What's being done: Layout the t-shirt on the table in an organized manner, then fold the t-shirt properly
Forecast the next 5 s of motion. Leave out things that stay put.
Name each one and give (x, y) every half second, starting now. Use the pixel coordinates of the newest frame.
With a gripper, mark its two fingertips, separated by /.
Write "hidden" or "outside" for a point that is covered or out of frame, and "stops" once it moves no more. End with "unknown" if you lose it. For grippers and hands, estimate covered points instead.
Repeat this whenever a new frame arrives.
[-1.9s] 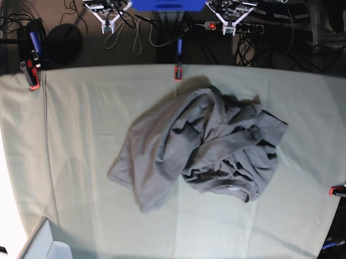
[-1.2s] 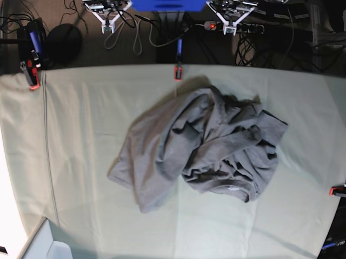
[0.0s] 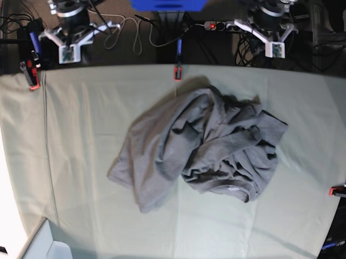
grey t-shirt: (198, 146) (198, 146) (198, 146) (198, 146) (198, 146) (199, 145) (209, 142) (230, 134) (232, 133) (233, 131) (234, 130)
robot's left gripper: (255, 51)/(255, 51) (262, 94)/(248, 95) (259, 107)/(239, 109) (292, 111)/(273, 119) (289, 115)/(272, 125) (277, 126)/(276, 126) (316, 115)/(316, 116) (334, 96)/(333, 97) (332, 82)/(331, 83) stops
robot's right gripper: (90, 58)/(89, 58) (92, 87)/(86, 87) (99, 85)/(79, 87) (100, 82)/(80, 84) (100, 81)/(80, 82) (100, 81)/(80, 82) (102, 88)/(82, 90) (150, 105)/(130, 112) (152, 154)/(134, 161) (122, 160)/(105, 162) (125, 141)/(124, 141)

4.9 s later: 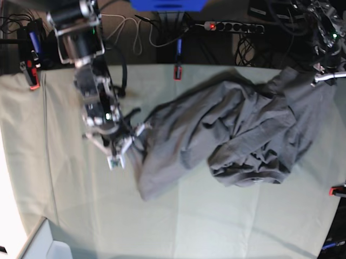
grey t-shirt: (234, 131) (231, 125) (228, 120) (226, 115) (226, 115) (226, 115) (227, 116) (231, 121) (236, 130) (237, 132) (230, 141)
robot's left gripper: (331, 80)/(331, 81) (344, 82)/(344, 83) (339, 70)/(339, 70) (340, 73)/(340, 73) (340, 71)/(339, 71) (340, 71)/(339, 72) (340, 72)/(339, 73) (340, 71)/(340, 71) (344, 72)/(344, 72) outside outside
robot's right gripper: (125, 145)/(124, 145) (63, 131)/(62, 130) (96, 106)/(95, 106) (195, 55)/(181, 67) (213, 63)/(200, 75) (206, 68)/(193, 79) (201, 74)/(200, 75) (193, 118)/(192, 119) (143, 221)/(142, 221) (132, 215)/(131, 215) (152, 123)/(135, 124)

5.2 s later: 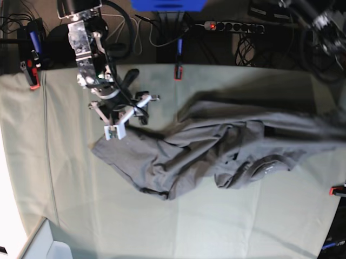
grey t-shirt: (224, 147) (224, 151) (222, 149) (232, 149) (231, 155) (231, 156) (232, 156) (234, 155) (239, 154) (231, 154) (237, 152)
robot's right gripper: (147, 121)/(131, 123) (154, 118)/(139, 118) (133, 133)/(118, 131) (123, 190)/(122, 190) (140, 228)/(138, 228) (160, 191)/(142, 190) (165, 144)/(148, 143) (166, 150)/(161, 150) (138, 159)/(136, 159) (109, 160)/(108, 160) (126, 176)/(125, 176)

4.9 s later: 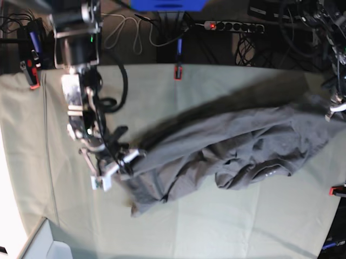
grey t-shirt: (238, 152) (232, 153) (230, 153) (230, 152) (229, 153) (221, 172) (210, 219) (198, 221) (199, 215) (195, 210) (193, 206)
robot's left gripper: outside outside outside (345, 117)/(345, 117) outside outside outside outside outside outside outside
robot's right gripper: (125, 170)/(124, 169) (129, 181)/(122, 180) (129, 159)/(116, 158) (126, 155)/(121, 155) (108, 162)/(106, 161) (76, 191)/(75, 191) outside outside outside outside outside

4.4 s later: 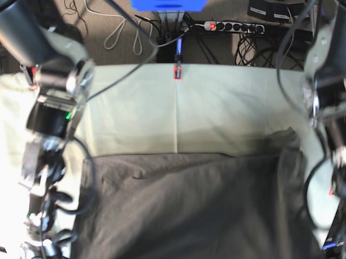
grey t-shirt: (196, 210) (194, 206) (192, 202) (190, 199) (190, 199) (190, 199) (191, 198) (194, 197) (194, 197) (194, 186) (199, 170)
robot's left gripper: outside outside (317, 206)/(299, 217) (306, 145)/(291, 156) (296, 145)/(284, 155) (295, 152)/(289, 157) (298, 151)/(297, 151) (304, 152)/(304, 152) (304, 148)/(304, 149) (332, 157)/(332, 157) outside
robot's right gripper: outside outside (75, 205)/(60, 199) (83, 146)/(68, 142) (82, 120)/(67, 117) (77, 118)/(62, 114) (82, 162)/(68, 157) (96, 169)/(83, 164) (102, 167)/(101, 166) (68, 168)/(67, 168) (62, 132)/(62, 132)

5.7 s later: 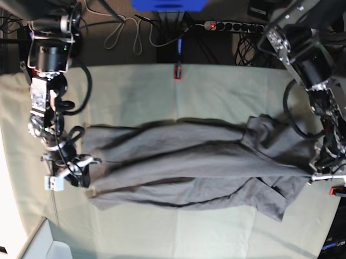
robot's left gripper: (321, 172)/(318, 176) (336, 143)/(327, 156) (311, 116)/(302, 128) (300, 130)/(291, 139) (318, 153)/(317, 153) (341, 155)/(341, 155) (341, 155)/(341, 155) (343, 152)/(343, 152) (342, 146)/(342, 147) (343, 147)/(343, 147) (345, 150)/(345, 150)
robot's right gripper: (88, 185)/(81, 184) (89, 154)/(72, 154) (95, 142)/(78, 142) (94, 138)/(78, 137) (93, 150)/(76, 150) (88, 164)/(72, 162) (104, 164)/(88, 165) (112, 167)/(95, 169) (111, 160)/(94, 161) (107, 166)/(106, 166) (98, 165)/(98, 165)

